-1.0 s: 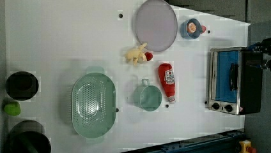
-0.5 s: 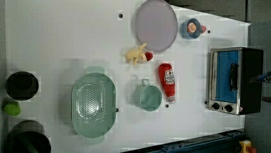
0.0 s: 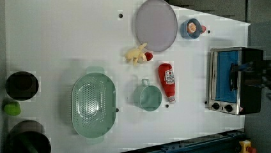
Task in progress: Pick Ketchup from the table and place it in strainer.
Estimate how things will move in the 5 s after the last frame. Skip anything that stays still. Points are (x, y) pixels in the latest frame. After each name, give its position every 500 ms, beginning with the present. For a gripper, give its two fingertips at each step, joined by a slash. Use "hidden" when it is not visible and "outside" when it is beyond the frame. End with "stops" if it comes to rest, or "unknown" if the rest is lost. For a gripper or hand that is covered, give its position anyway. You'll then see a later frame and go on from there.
red ketchup bottle: (168, 81) (168, 81) (168, 81) (167, 81) (171, 81) (176, 81) (191, 81) (198, 82) (164, 96) (130, 106) (108, 109)
robot gripper: (232, 69)/(247, 84) (191, 80)/(210, 81) (182, 76)/(197, 78) (168, 80)/(180, 81) (166, 82)/(176, 82) (169, 81)/(180, 82) (183, 82)/(194, 82) (188, 83)/(200, 86) (153, 97)/(165, 102) (120, 105)/(131, 109) (97, 106)/(109, 108)

